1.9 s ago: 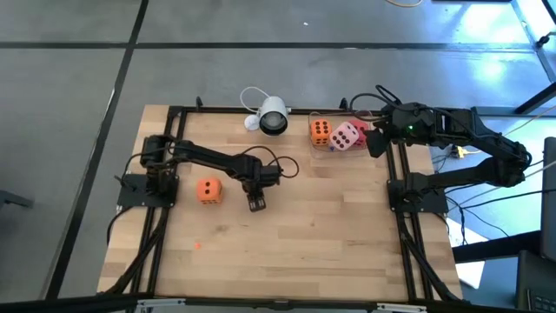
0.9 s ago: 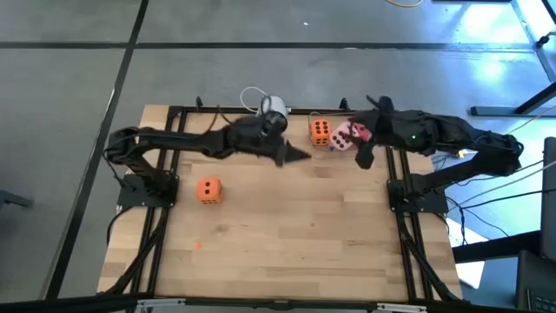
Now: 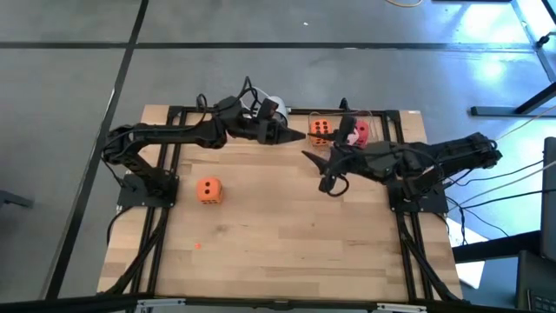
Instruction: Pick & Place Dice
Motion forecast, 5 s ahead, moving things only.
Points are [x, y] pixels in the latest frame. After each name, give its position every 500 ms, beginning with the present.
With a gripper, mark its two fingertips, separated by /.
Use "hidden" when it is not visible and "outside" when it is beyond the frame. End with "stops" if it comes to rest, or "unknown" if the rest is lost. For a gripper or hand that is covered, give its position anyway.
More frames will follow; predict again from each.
robot's left gripper: [303, 135]/[303, 135] [302, 137]/[302, 137] [302, 141]/[302, 141] [303, 141]/[302, 141] [304, 137]/[300, 138] [299, 141]/[294, 140] [267, 146]/[265, 149] [233, 157]/[236, 161] [213, 175]/[216, 180] [203, 192]/[207, 198] [197, 201]/[200, 207]
robot's right gripper: [302, 149]/[308, 132] [296, 151]/[302, 135] [296, 147]/[298, 139] [297, 144]/[299, 140] [297, 143]/[299, 139] [306, 134]/[308, 130] [322, 132]/[324, 130] [328, 124]/[330, 123] [325, 134]/[327, 132] [322, 140]/[324, 138] [322, 141]/[324, 139]

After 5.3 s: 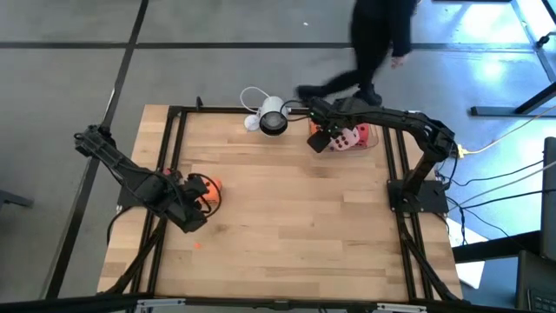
robot's left gripper: [196, 199]/[199, 205] [196, 199]/[200, 205] [195, 216]/[198, 222] [193, 240]/[190, 247] [195, 246]/[190, 255] [197, 242]/[191, 253] [200, 245]/[194, 255] [196, 243]/[193, 250] [197, 245]/[197, 246] [218, 239]/[218, 240] [259, 209]/[259, 209]
robot's right gripper: [323, 138]/[329, 132] [320, 139]/[329, 131] [319, 133]/[327, 126] [320, 133]/[327, 127] [316, 141]/[323, 135] [315, 144]/[322, 139] [315, 145]/[322, 139] [314, 147]/[321, 141] [312, 152]/[318, 147] [308, 175]/[313, 166] [313, 194]/[314, 181]

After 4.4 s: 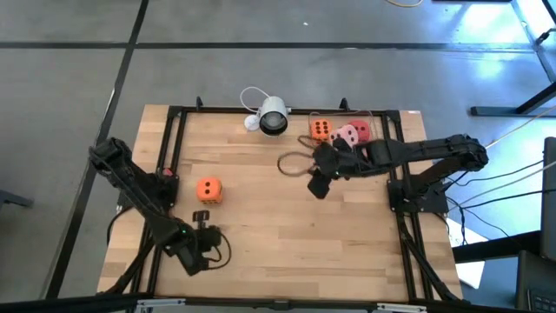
tiny orange die: hidden hidden [273, 190] hidden hidden hidden hidden hidden [274, 189] [278, 192] [290, 186]
robot's left gripper: [213, 243]/[213, 243] [253, 215]/[253, 216] [274, 188]/[274, 188] [276, 184]/[276, 184] [276, 185]/[276, 185] [276, 186]/[276, 186] [276, 186]/[276, 186] [277, 185]/[277, 186] [277, 183]/[276, 185] [278, 184]/[275, 187] [278, 187]/[275, 191]
robot's right gripper: [309, 172]/[314, 164] [312, 188]/[314, 175] [306, 204]/[307, 190] [281, 199]/[285, 178] [275, 194]/[278, 176] [267, 196]/[270, 179] [267, 193]/[268, 183] [268, 193]/[268, 186] [268, 194]/[269, 188] [270, 194]/[271, 190] [280, 192]/[281, 187]

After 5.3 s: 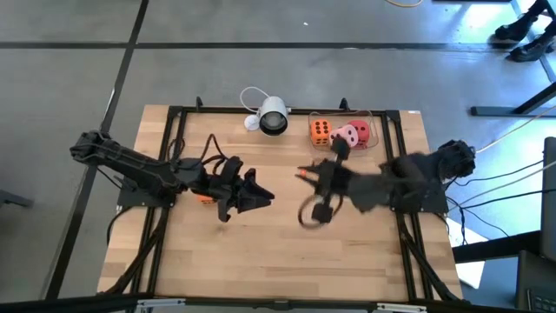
robot's left gripper: [274, 197]/[271, 202] [250, 194]/[250, 196] [237, 201]/[237, 203] [237, 195]/[238, 197] [238, 198]/[238, 200] [237, 198]/[238, 200] [237, 198]/[237, 200] [212, 188]/[213, 189] [185, 187]/[185, 187] [186, 187]/[186, 187] [195, 190]/[195, 190]
robot's right gripper: [296, 174]/[298, 169] [329, 141]/[331, 138] [321, 136]/[323, 134] [322, 139]/[324, 137] [321, 143]/[323, 141] [320, 144]/[322, 142] [315, 146]/[324, 138] [315, 134]/[321, 128] [311, 144]/[313, 141] [311, 154]/[312, 153] [312, 157]/[313, 155]

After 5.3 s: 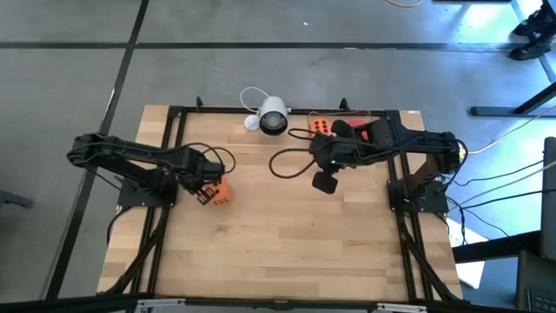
large orange die: [217, 190] [241, 195] [267, 201] [288, 206] [288, 207] [288, 207] hidden hidden hidden hidden hidden
robot's left gripper: [194, 188]/[194, 188] [227, 193]/[227, 193] [266, 194]/[266, 194] [274, 188]/[274, 188] [261, 178]/[261, 178] [234, 184]/[234, 184] [217, 184]/[217, 184] [215, 188]/[215, 188] stops
robot's right gripper: [316, 159]/[317, 157] [317, 160]/[318, 158] [322, 169]/[323, 168] [328, 180]/[328, 178] [306, 218]/[310, 205] [278, 227]/[283, 215] [276, 215]/[282, 203] [285, 217]/[290, 205] [285, 219]/[290, 208] [286, 215]/[288, 211] [285, 215]/[287, 212]

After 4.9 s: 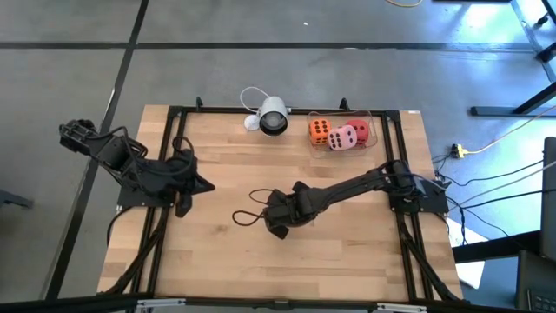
robot's right gripper: [285, 215]/[287, 212] [296, 212]/[296, 212] [300, 216]/[301, 214] [293, 225]/[303, 216] [287, 226]/[294, 218] [294, 226]/[299, 217] [300, 220]/[307, 209] [300, 222]/[308, 208] [303, 220]/[312, 207] [300, 217]/[309, 207] [297, 210]/[301, 207]

